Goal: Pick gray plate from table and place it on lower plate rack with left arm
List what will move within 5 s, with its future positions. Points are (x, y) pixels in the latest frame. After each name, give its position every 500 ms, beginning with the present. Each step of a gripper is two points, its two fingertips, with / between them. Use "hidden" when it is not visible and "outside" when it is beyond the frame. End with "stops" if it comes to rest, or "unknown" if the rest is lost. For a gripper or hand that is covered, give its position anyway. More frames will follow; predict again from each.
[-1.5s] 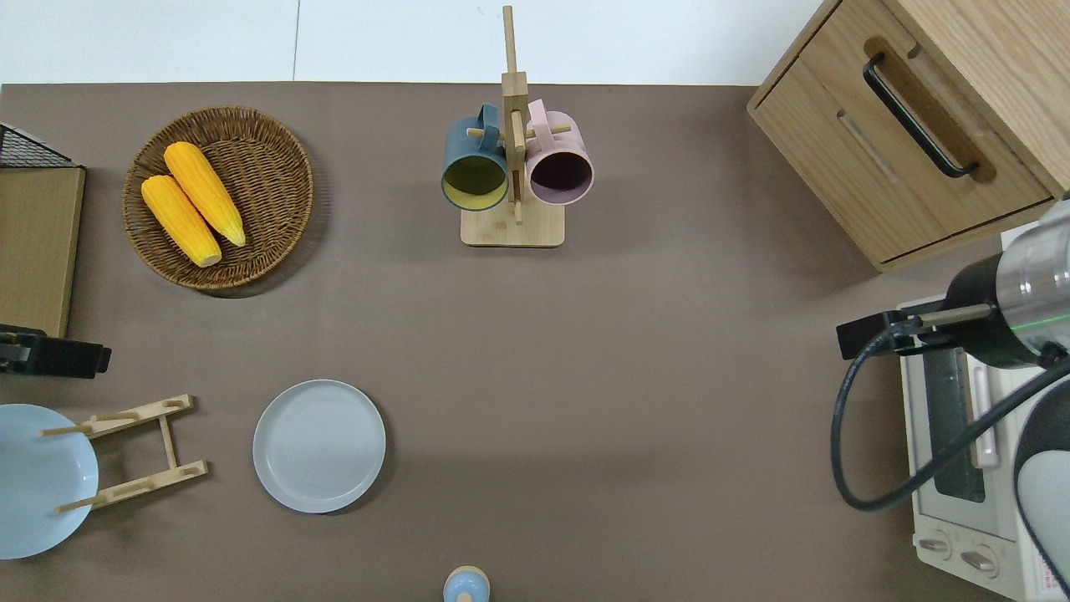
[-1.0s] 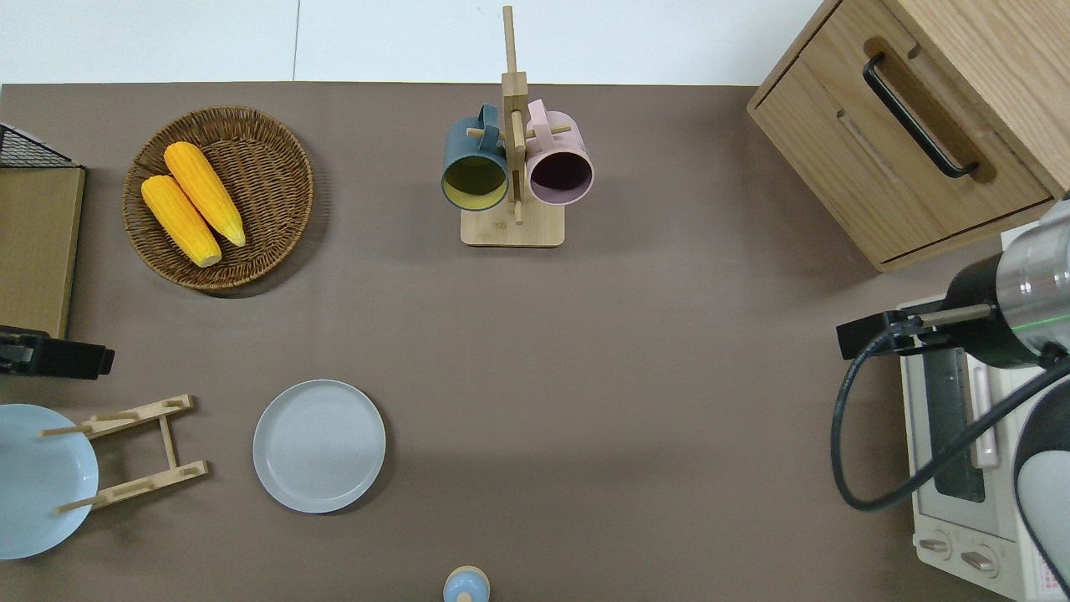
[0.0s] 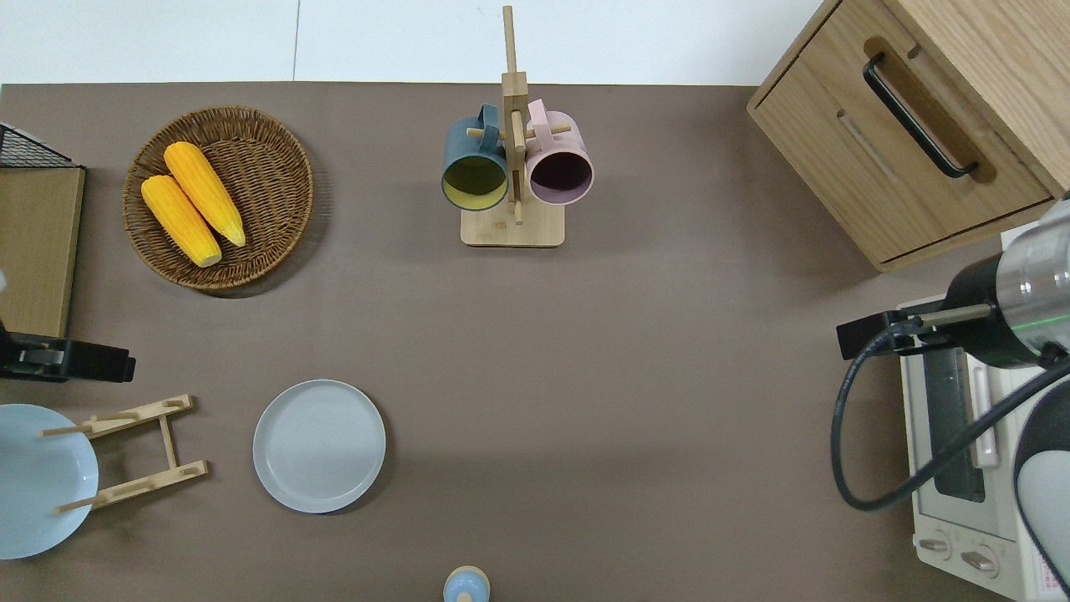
robot's left gripper: (129, 371)/(35, 366) (186, 391)/(102, 387) (231, 405)/(155, 402) (266, 419)/(198, 417) (283, 432)/(218, 430) (297, 432)/(235, 429) (307, 430)/(248, 427) (300, 427)/(261, 425) (287, 428)/(281, 427) (282, 430)/(282, 430) (263, 424)/(263, 424)

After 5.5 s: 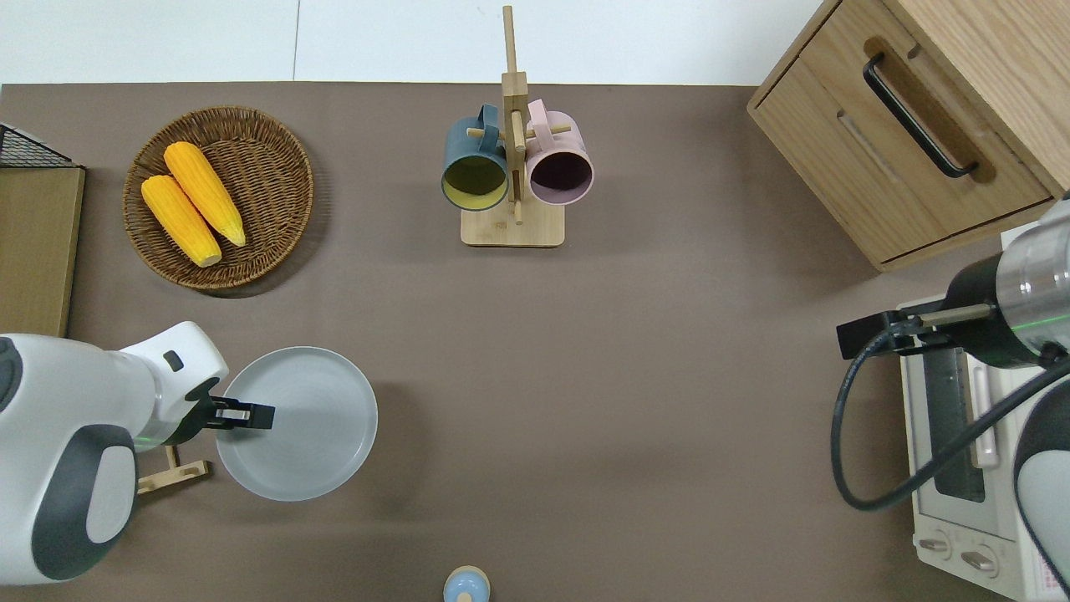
gray plate: (298, 423) (255, 416) (219, 416) (175, 415) (130, 417) (82, 421) (57, 421) (55, 422) (50, 425) hidden hidden
robot's left gripper: (239, 417)/(239, 417) (192, 410)/(192, 410) (155, 412)/(155, 412) (111, 407)/(111, 407) (49, 413)/(49, 413) outside outside outside outside outside outside

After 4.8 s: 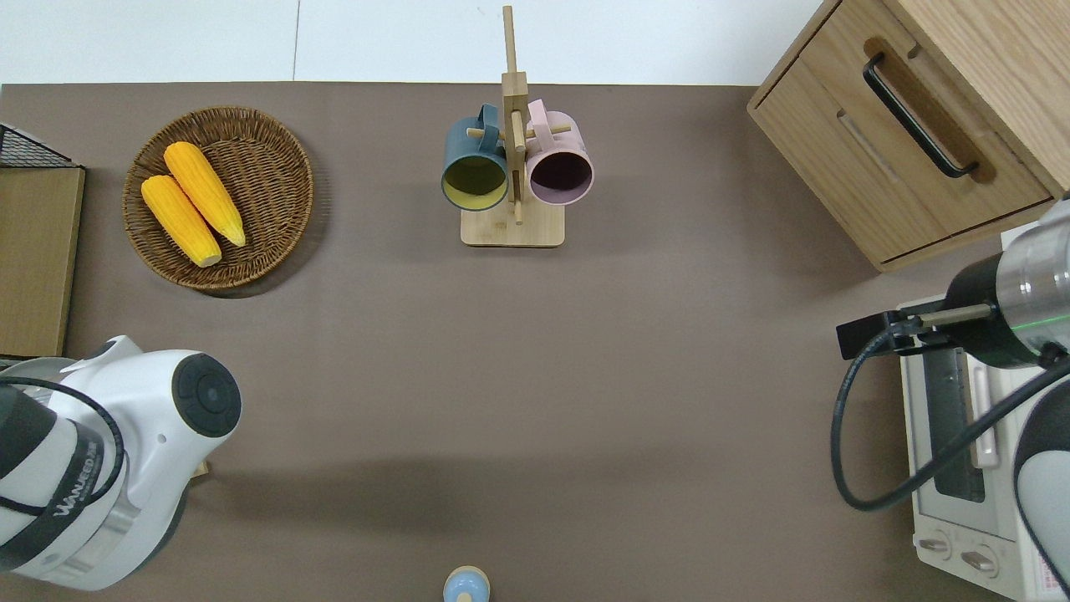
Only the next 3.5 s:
robot's left gripper: outside outside outside (27, 467)/(27, 467) (48, 463)/(11, 468) (83, 429)/outside (124, 388)/(24, 410) (195, 364)/(98, 394)

